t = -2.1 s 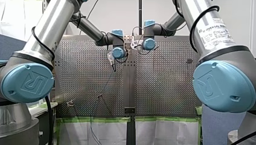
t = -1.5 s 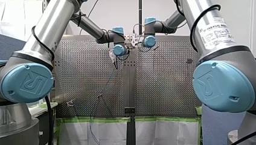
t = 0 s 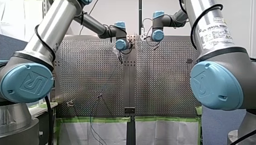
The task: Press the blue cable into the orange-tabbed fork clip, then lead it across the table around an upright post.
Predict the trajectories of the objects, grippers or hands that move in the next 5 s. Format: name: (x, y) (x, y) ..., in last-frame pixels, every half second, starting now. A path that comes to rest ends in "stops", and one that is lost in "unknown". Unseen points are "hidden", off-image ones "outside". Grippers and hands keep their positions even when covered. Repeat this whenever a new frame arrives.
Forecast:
blue cable: (102, 95) (103, 94) (103, 93) (104, 93) (104, 92) (105, 92) (105, 92) (106, 92) (107, 91) (109, 90) (111, 88)
robot's left gripper: (130, 44) (131, 42) (134, 43) (136, 45) (139, 46) (140, 47) (142, 51) (143, 54) stops
robot's right gripper: (153, 37) (155, 37) (158, 36) (161, 36) (165, 36) (170, 37) (171, 41) (171, 49) (170, 59) (169, 67) (171, 74)

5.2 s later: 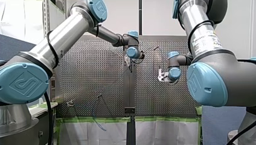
blue cable: (112, 88) (115, 87) (118, 85) (120, 83) (123, 82) (125, 81) (128, 81) (130, 80) (133, 81) stops
robot's right gripper: (171, 79) (172, 86) (172, 94) (174, 102) (175, 109) (178, 114) (181, 119) (184, 125) (188, 132) (190, 139) (189, 134)

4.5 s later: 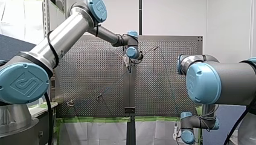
robot's left gripper: (141, 56) (141, 57) (143, 57) (145, 56) (149, 48) (154, 44) (154, 46) (154, 46) (154, 47) (151, 48) (149, 48)
robot's right gripper: (190, 139) (189, 134) stops

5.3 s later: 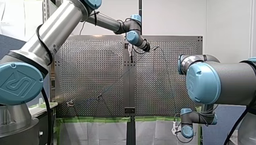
robot's left gripper: (149, 48) (147, 48) (147, 49) (141, 42) (138, 35) (137, 42) (136, 59) (129, 66) (122, 71) (120, 75) (118, 79)

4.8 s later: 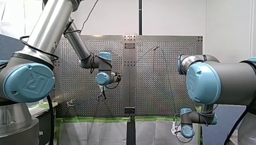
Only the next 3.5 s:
robot's left gripper: (119, 77) (116, 81) (113, 85) stops

